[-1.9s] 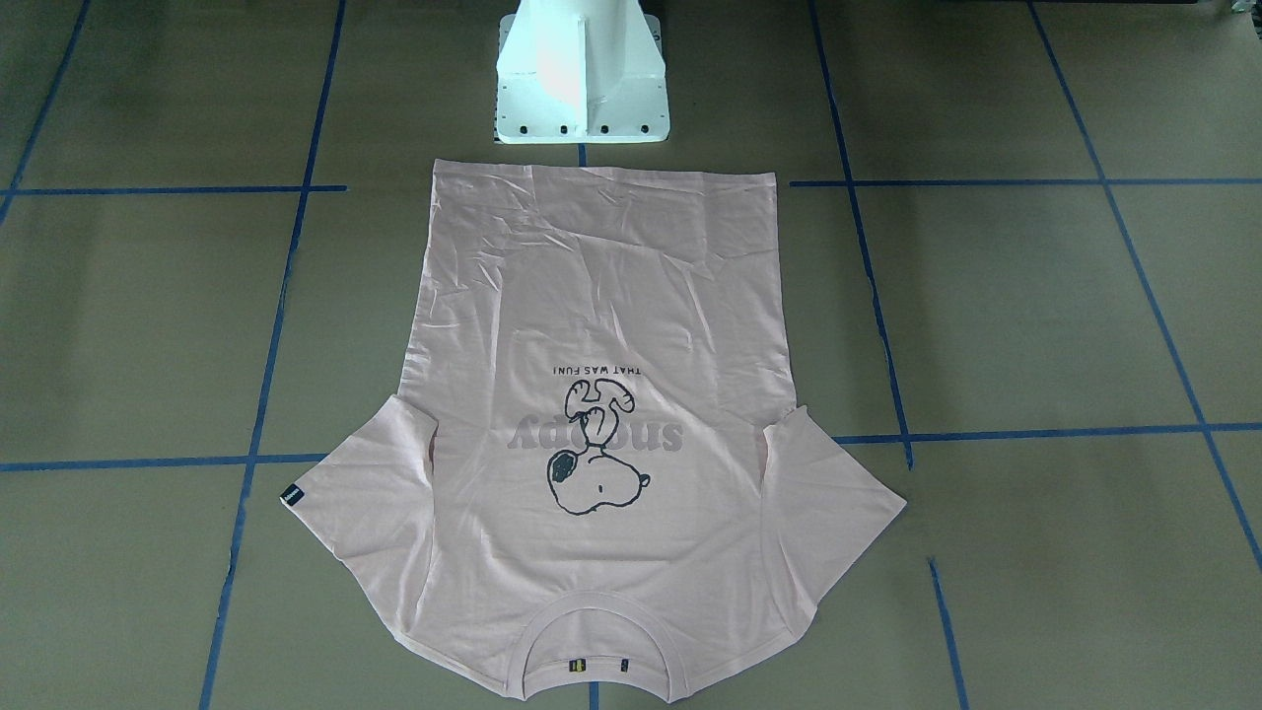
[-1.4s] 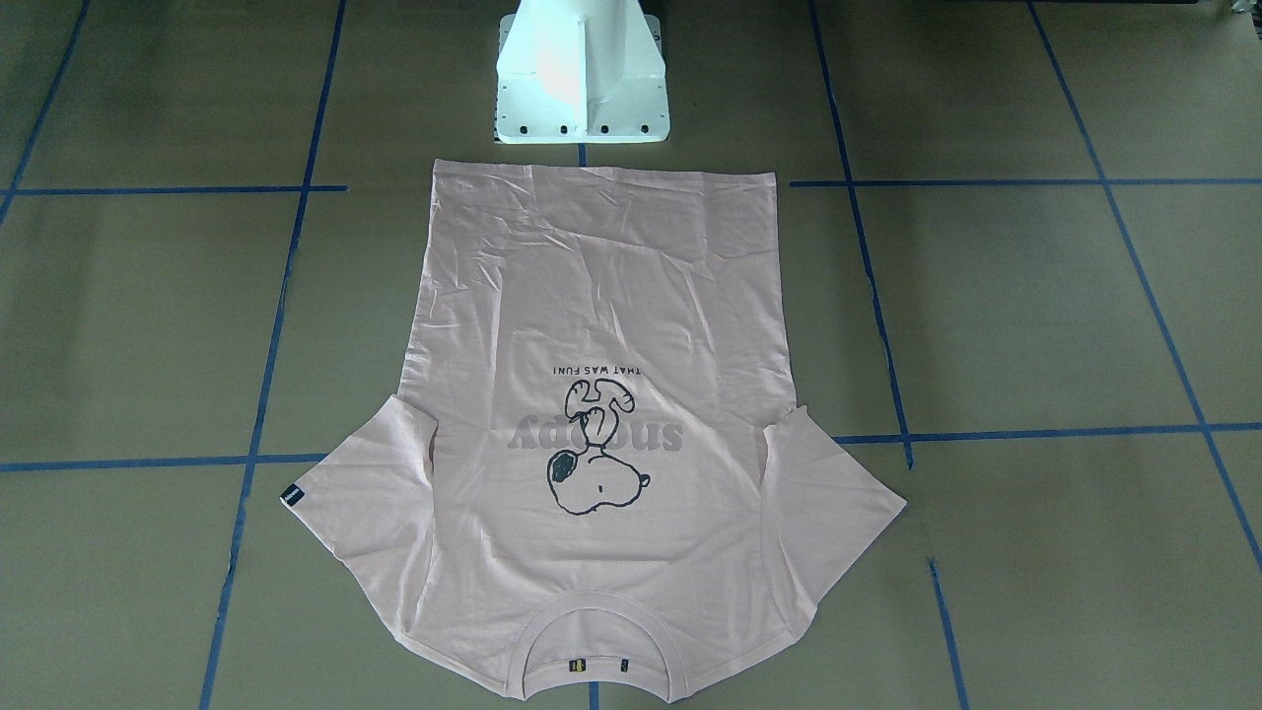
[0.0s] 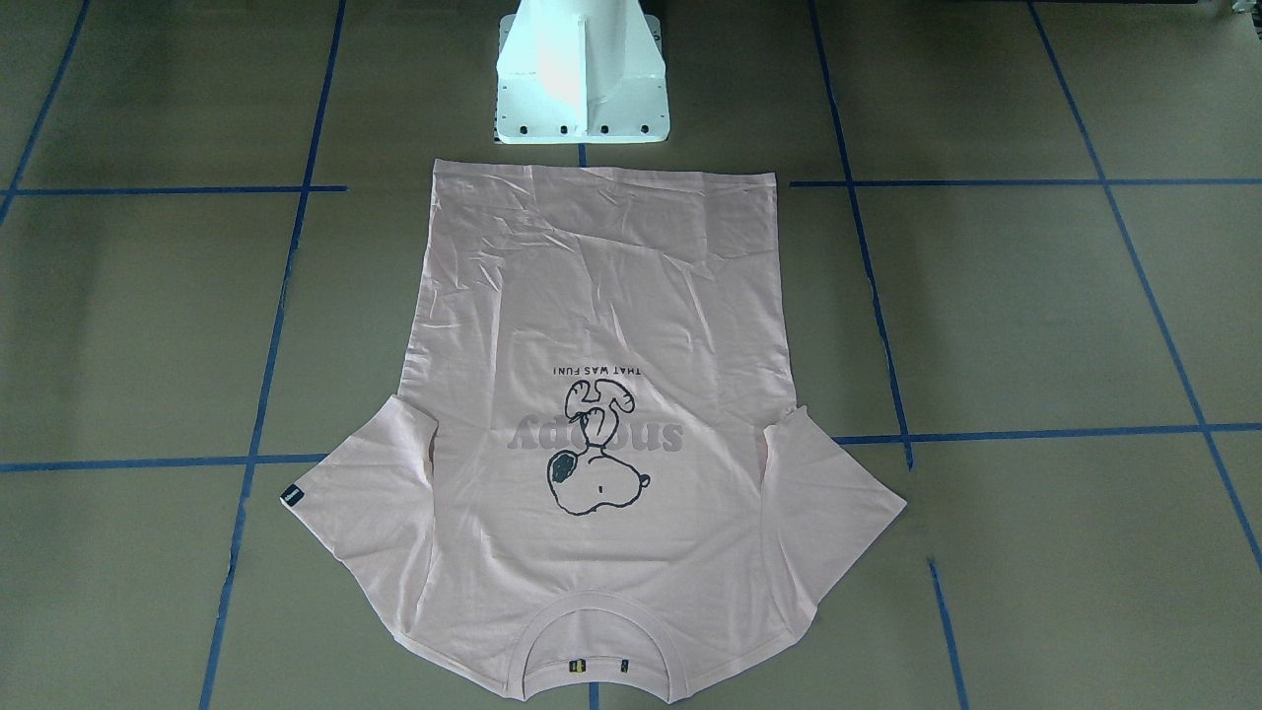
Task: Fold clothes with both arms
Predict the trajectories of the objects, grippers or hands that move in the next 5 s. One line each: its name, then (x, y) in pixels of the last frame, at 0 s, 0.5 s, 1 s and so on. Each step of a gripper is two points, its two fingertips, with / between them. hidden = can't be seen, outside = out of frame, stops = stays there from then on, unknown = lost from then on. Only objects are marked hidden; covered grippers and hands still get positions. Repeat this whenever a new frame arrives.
robot's right gripper: outside outside (193, 489)/(121, 498) (294, 485)/(245, 489) (307, 497)/(262, 501) (310, 499)/(267, 502) (313, 500)/(279, 503) (312, 499)/(283, 502) (304, 502)/(294, 503) (340, 509)/(339, 509) (431, 501)/(430, 501)

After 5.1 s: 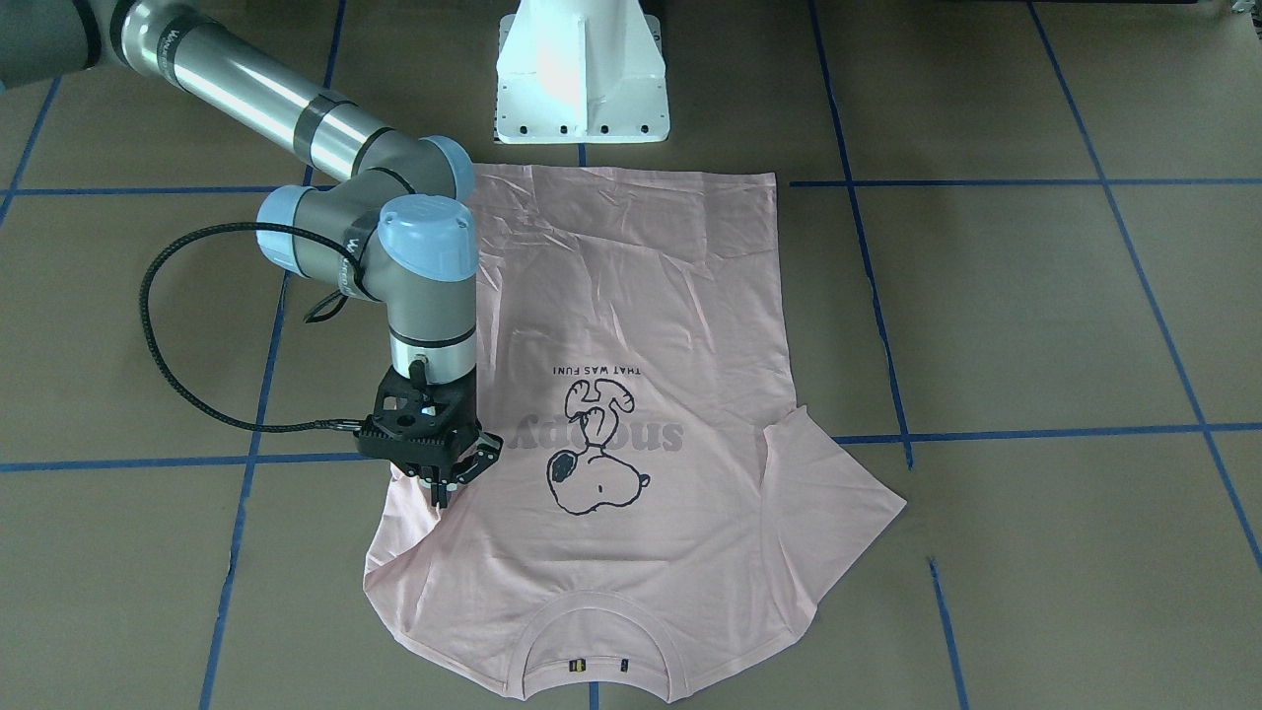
robot's left gripper: outside outside outside outside/(1231, 365) (1152, 457)/(1076, 435) (991, 515)/(931, 509) (927, 507)/(879, 504) (916, 506)/(870, 503) (905, 511)/(872, 509) (878, 509)/(878, 509) (833, 510)/(833, 510)
robot's right gripper: (445, 503)/(444, 503) (475, 498)/(473, 498) (496, 497)/(475, 495) (492, 514)/(405, 520) (286, 518)/(184, 544) (196, 508)/(91, 538) stops

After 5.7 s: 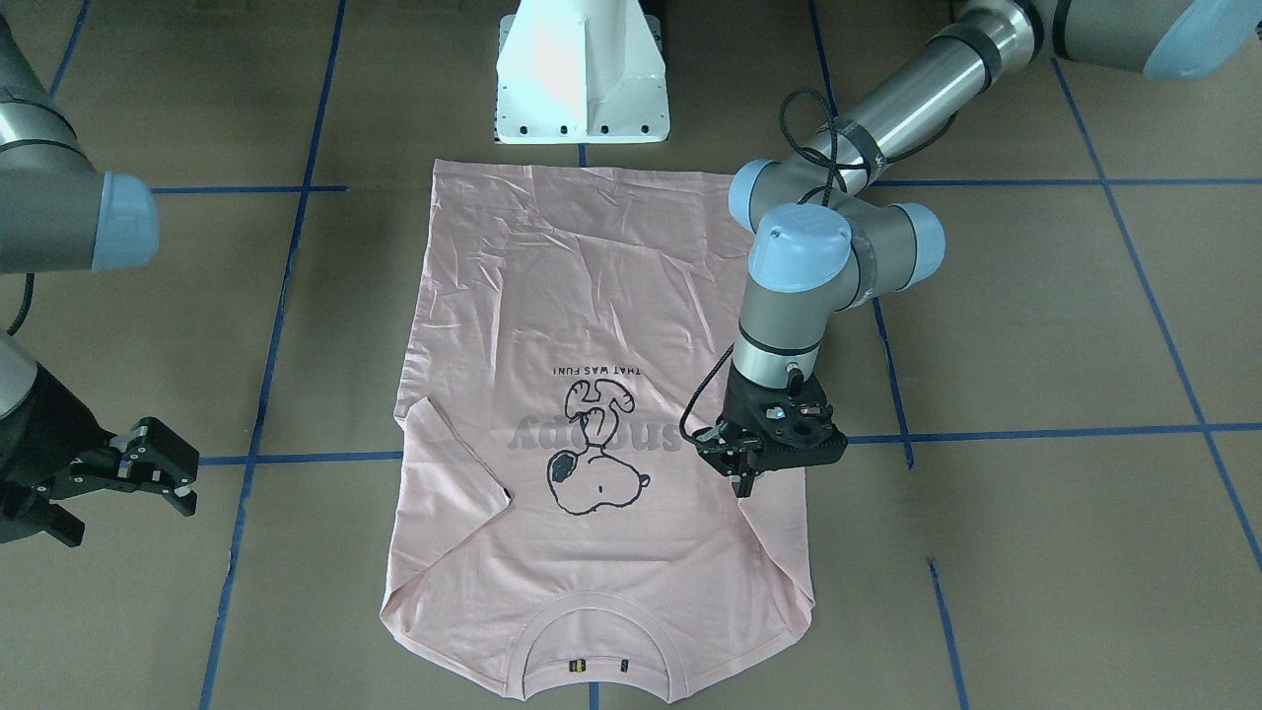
robot's left gripper: (738, 495)/(737, 495) (717, 502)/(715, 502) (739, 477)/(680, 477) (779, 377)/(704, 363) (803, 282)/(735, 265) (802, 207)/(746, 198) (780, 178)/(740, 176) (771, 175)/(744, 173) (775, 175)/(747, 175) (772, 180)/(748, 179) (758, 179)/(757, 179)
robot's right gripper: (191, 508)/(87, 537) (194, 508)/(89, 537) (233, 485)/(132, 511) (412, 338)/(332, 352) (496, 206)/(433, 214) (495, 164)/(440, 170) stops

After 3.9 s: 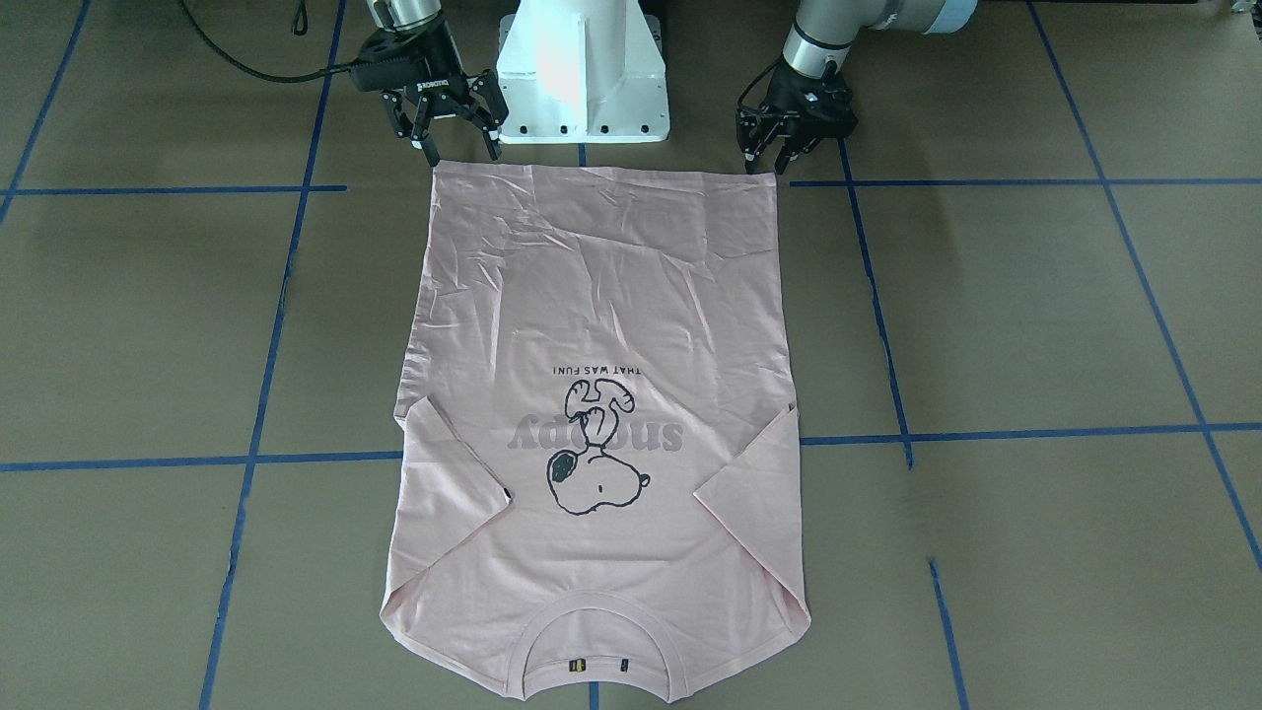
robot's left gripper: (775, 175)/(747, 175) (773, 179)/(748, 179) (758, 179)/(758, 179) (756, 178)/(755, 178) (752, 177)/(752, 177) stops
robot's right gripper: (497, 159)/(440, 166) (497, 159)/(440, 166) (497, 158)/(440, 166) (485, 162)/(437, 163) (466, 158)/(430, 154) (454, 162)/(419, 157) stops

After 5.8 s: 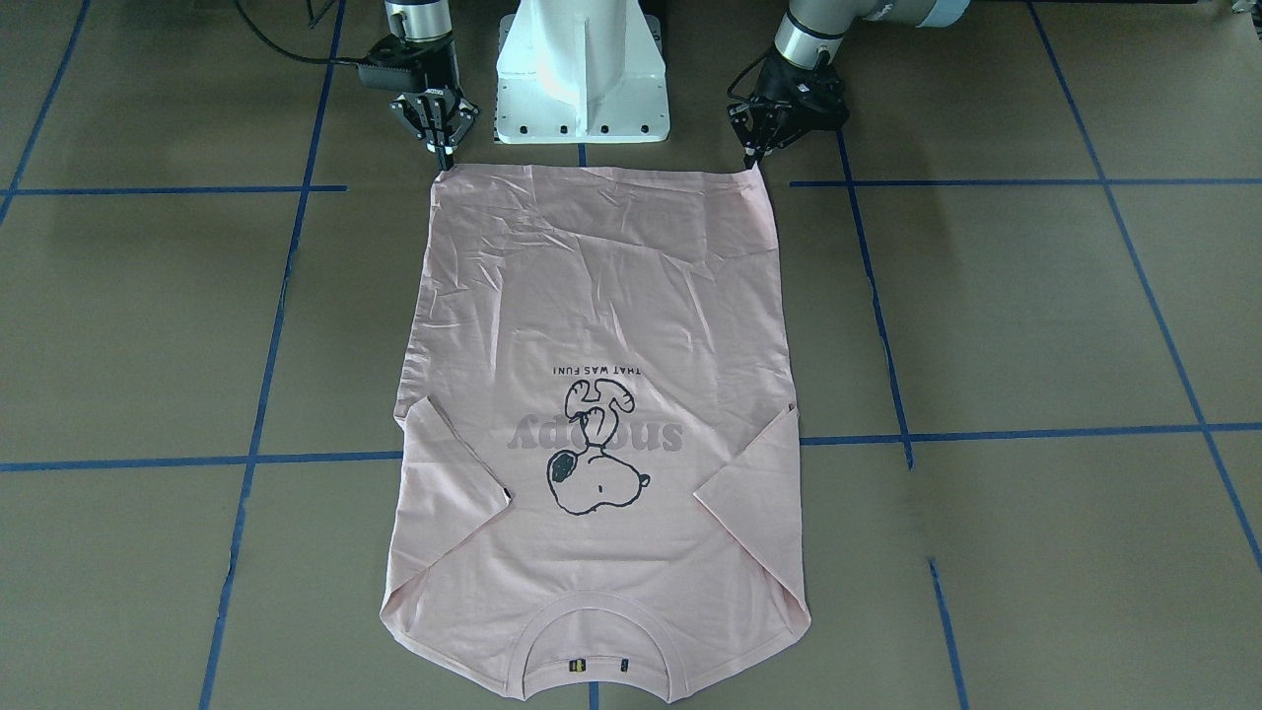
pink Snoopy T-shirt: (597, 432) (600, 387) (602, 343) (605, 353) (610, 394) (615, 421) (618, 434) stops
robot's left gripper: (748, 170)/(747, 170) (742, 129)/(742, 129) (729, 30)/(728, 30) (734, 114)/(733, 114) (783, 232)/(783, 232) (814, 333)/(813, 333) (827, 429)/(826, 429) (840, 465)/(839, 465) (832, 471)/(832, 471) (855, 468)/(806, 465) (884, 401)/(808, 390)
robot's right gripper: (448, 170)/(448, 170) (444, 141)/(443, 141) (418, 47)/(418, 47) (438, 96)/(437, 95) (426, 219)/(425, 219) (416, 339)/(415, 339) (421, 472)/(421, 472) (410, 515)/(409, 514) (401, 521)/(401, 520) (437, 515)/(391, 505) (458, 475)/(377, 471)

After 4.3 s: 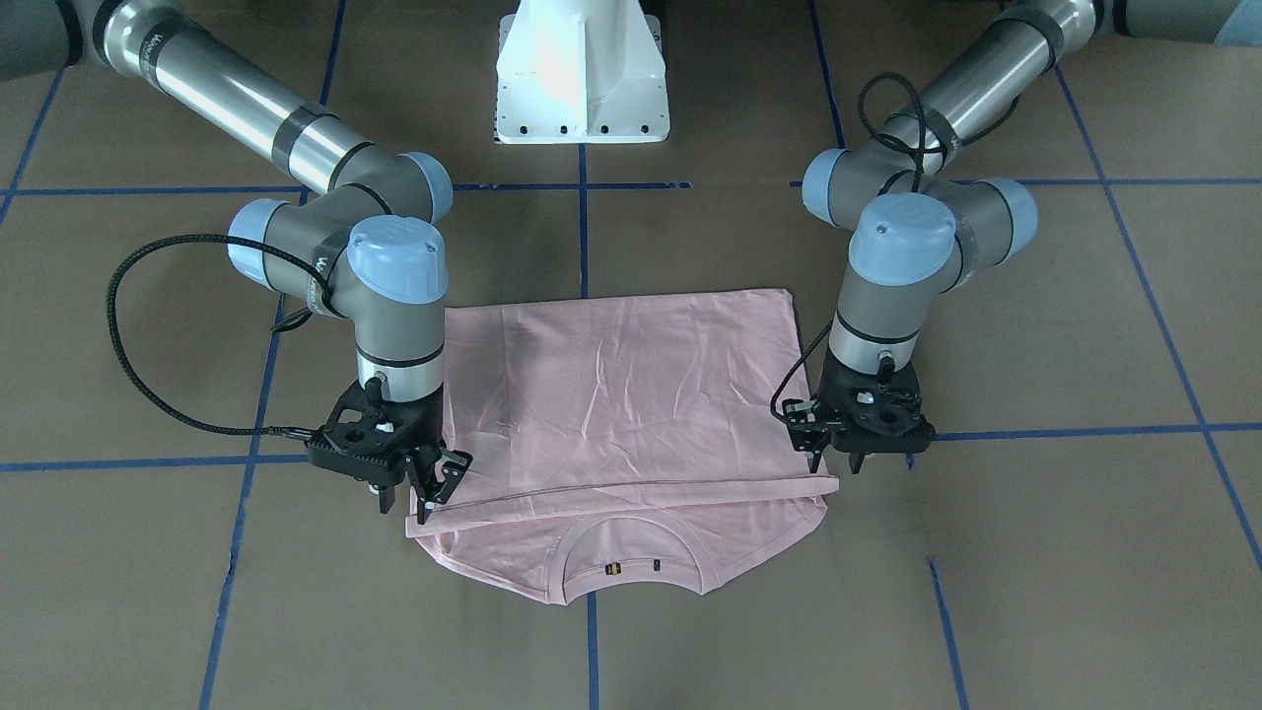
pink Snoopy T-shirt: (619, 440) (619, 440) (619, 440) (619, 440) (623, 441) (639, 447) (668, 467) (713, 507) (728, 519) (738, 527) (738, 527)
robot's left gripper: (843, 472)/(818, 471) (877, 431)/(801, 422) (863, 342)/(799, 333) (803, 314)/(765, 311) (792, 311)/(762, 309) (782, 314)/(781, 314) (883, 413)/(882, 413) (942, 583)/(941, 583) (973, 628)/(945, 625) (1029, 609)/(943, 591) (1031, 605)/(945, 586)
robot's right gripper: (425, 519)/(392, 510) (461, 490)/(381, 483) (452, 459)/(371, 457) (450, 457)/(369, 455) (447, 458)/(366, 455) (451, 455)/(370, 453) (454, 454)/(373, 453) (456, 454)/(375, 453) (467, 457)/(386, 455) (562, 480)/(496, 471) (582, 462)/(528, 452)

